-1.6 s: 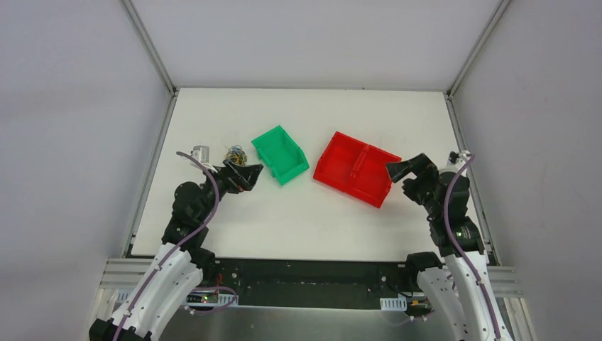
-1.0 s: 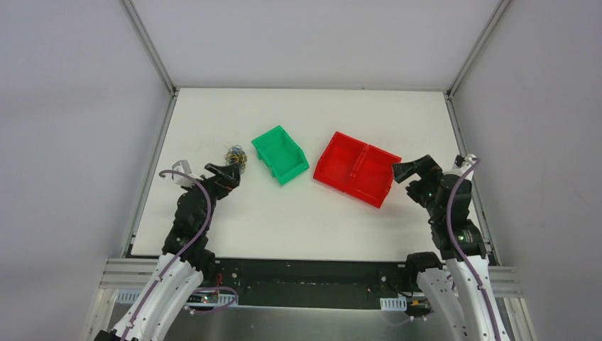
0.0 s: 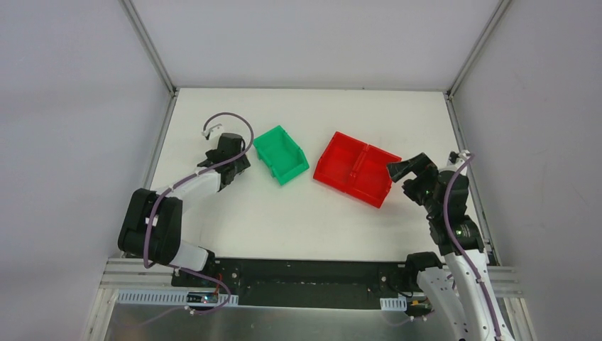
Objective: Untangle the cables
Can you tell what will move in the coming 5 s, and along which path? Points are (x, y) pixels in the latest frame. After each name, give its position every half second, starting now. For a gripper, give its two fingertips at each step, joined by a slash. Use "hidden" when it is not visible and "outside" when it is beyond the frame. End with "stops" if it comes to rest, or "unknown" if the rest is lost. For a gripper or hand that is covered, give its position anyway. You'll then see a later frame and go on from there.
tangled multicolored cable bundle: hidden hidden hidden (305, 177) (309, 180) (313, 183) (322, 194) (323, 204) (323, 199) (335, 187) (354, 180)
red two-compartment bin: (357, 169) (357, 169) (357, 169) (357, 167) (360, 159) (363, 151) stops
thin yellow cable: hidden hidden hidden (305, 177) (309, 180) (313, 183) (321, 194) (323, 204) (322, 198) (318, 183) (304, 169)
thin yellow cable: hidden hidden hidden (305, 177) (309, 180) (313, 183) (322, 194) (323, 204) (323, 199) (334, 187) (352, 178)
robot's left gripper: (228, 166)/(242, 160) (250, 156)/(251, 155) (272, 161)/(272, 161) (297, 170)/(298, 170) (299, 171)/(300, 172) (305, 176)/(305, 176) (313, 184)/(313, 184) (321, 192)/(322, 192) (320, 187)/(320, 188) (282, 164)/(283, 164) (238, 160)/(239, 160)
robot's right gripper: (389, 164)/(405, 180) (382, 164)/(398, 178) (360, 170)/(375, 181) (326, 189)/(347, 195) (335, 174)/(353, 186) (339, 166)/(353, 173) (327, 183)/(336, 179) (327, 189)/(329, 187) (325, 194)/(325, 194) (358, 169)/(358, 169) (406, 171)/(406, 171)

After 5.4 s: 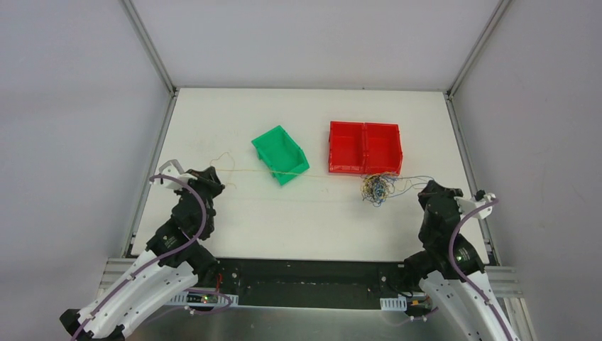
tangled multicolored cable bundle: (378, 187) (418, 199) (459, 208) stops
thin yellow cable: (268, 171) (235, 176) (291, 195) (317, 163) (342, 130) (351, 107) (354, 112) (345, 120) (346, 110) (346, 132) (347, 135)
thin yellow cable: (376, 186) (416, 199) (459, 208) stops
robot's left gripper: (210, 165)/(210, 165) (205, 167)/(205, 166) (260, 162)/(261, 162) (295, 140)/(295, 140) (316, 85)/(317, 85) (332, 56)/(333, 56) (335, 63)/(336, 63) (326, 48)/(327, 48) (327, 48)/(328, 48) (341, 106)/(342, 107) (333, 115)/(334, 116)
robot's right gripper: (433, 181)/(433, 181) (429, 182)/(431, 185) (384, 169)/(398, 176) (366, 168)/(382, 171) (372, 168)/(388, 171) (381, 167)/(397, 172) stops

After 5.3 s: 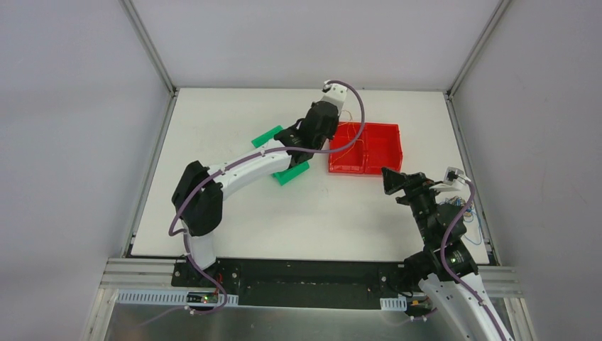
tangled multicolored cable bundle: (460, 208) (460, 208) (460, 208) (460, 208) (460, 208) (460, 208) hidden (442, 201) (405, 185) (369, 196) (334, 211)
thin yellow cable: (460, 208) (460, 208) (460, 208) (460, 208) hidden hidden hidden (442, 201) (397, 180) (367, 198) (340, 219)
robot's left gripper: (328, 118)/(329, 118) (336, 144)/(336, 145) (346, 152)/(347, 152) (343, 151)/(349, 153) (335, 128)/(356, 134) (286, 162)/(311, 169) (282, 168)/(305, 175) (278, 165)/(302, 172) (277, 164)/(301, 171) (279, 166)/(303, 175) (283, 168)/(308, 179)
robot's right gripper: (384, 167)/(399, 173) (384, 169)/(401, 177) (386, 169)/(402, 178) (390, 169)/(406, 178) (399, 167)/(417, 183) (440, 169)/(457, 197) (450, 190)/(462, 216) (442, 199)/(444, 204) (395, 175)/(395, 175) (339, 174)/(339, 174) (341, 174)/(357, 178)

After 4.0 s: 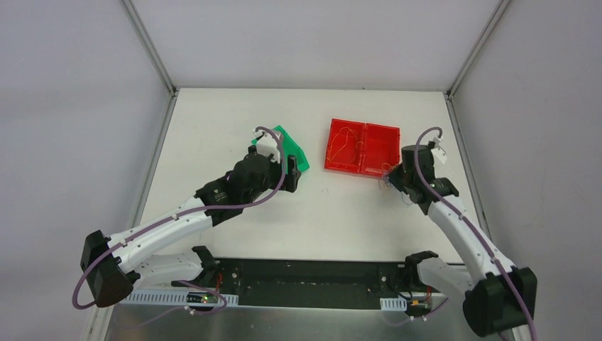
tangled multicolored cable bundle: (401, 183) (366, 198) (332, 212) (317, 219) (314, 215) (309, 202) (294, 185) (271, 151) (288, 156) (307, 163) (291, 155)
thin yellow cable: (391, 178) (365, 199) (338, 220) (327, 229) (324, 228) (320, 218) (307, 194) (293, 162) (309, 169) (327, 179) (326, 170)
robot's left gripper: (277, 164)/(301, 171) (278, 167)/(302, 176) (285, 168)/(309, 179) (306, 193)/(326, 205) (314, 210)/(315, 211) (303, 193)/(304, 194) (282, 177)/(283, 177) (260, 148)/(261, 148) (286, 143)/(287, 143) (303, 159)/(304, 158) (285, 151)/(285, 151)
robot's right gripper: (392, 174)/(392, 174) (336, 175)/(336, 175) (341, 175)/(358, 179) (346, 176)/(364, 181) (343, 181)/(361, 186) (331, 186)/(347, 187) (326, 191)/(343, 188) (335, 189)/(353, 185) (321, 209)/(336, 193) (326, 202)/(341, 188) (342, 188)/(342, 188)

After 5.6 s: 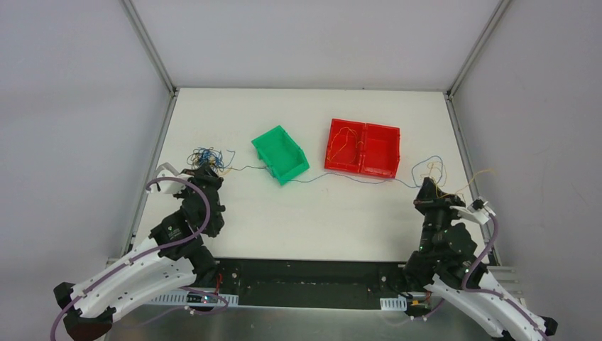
tangled multicolored cable bundle: (206, 160) (209, 161) (234, 158) (253, 158) (250, 158) (220, 158) (217, 160) (275, 192) (291, 217) stops
thin yellow cable: (452, 182) (397, 183) (322, 197) (327, 199) (342, 201) (364, 197) (400, 198) (380, 179) (367, 165) (361, 163) (370, 162)
robot's left gripper: (203, 161)/(204, 160) (202, 163)/(203, 162) (231, 157)/(232, 156) (251, 157)/(252, 156) (251, 156)/(252, 156) (207, 160)/(208, 160) (209, 162)/(210, 162) (282, 173)/(287, 176) (303, 180)/(318, 201) (326, 185)/(335, 207) (346, 191)/(347, 193)
robot's right gripper: (428, 178)/(428, 178) (373, 179)/(373, 179) (329, 196)/(329, 196) (319, 203)/(336, 194) (328, 192)/(343, 186) (380, 174)/(380, 174) (421, 180)/(421, 180) (387, 164)/(387, 164) (368, 139)/(368, 139) (360, 140)/(360, 140) (366, 138)/(366, 138)

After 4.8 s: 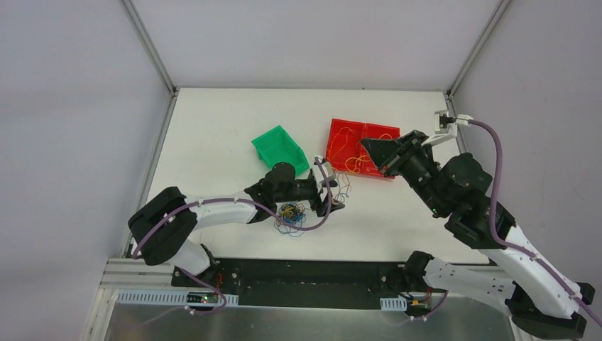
thin yellow cable: (360, 162) (382, 161) (414, 156) (358, 154) (353, 154) (347, 154) (352, 149) (352, 147) (347, 151) stops
robot's left gripper: (339, 184)/(345, 204) (332, 182)/(333, 182) (263, 159)/(263, 159) (265, 157)/(265, 157) (264, 158)/(264, 158) (263, 159)/(264, 159) (267, 161)/(268, 161) (273, 165)/(274, 165) stops
robot's right gripper: (362, 139)/(362, 139) (397, 135)/(397, 135) (443, 139)/(443, 139) (374, 127)/(374, 127) (358, 118)/(358, 118) (346, 140)/(346, 140) (346, 137)/(358, 140) (340, 118)/(359, 123) (326, 134)/(348, 140) (322, 133)/(343, 146) (309, 149)/(330, 163)

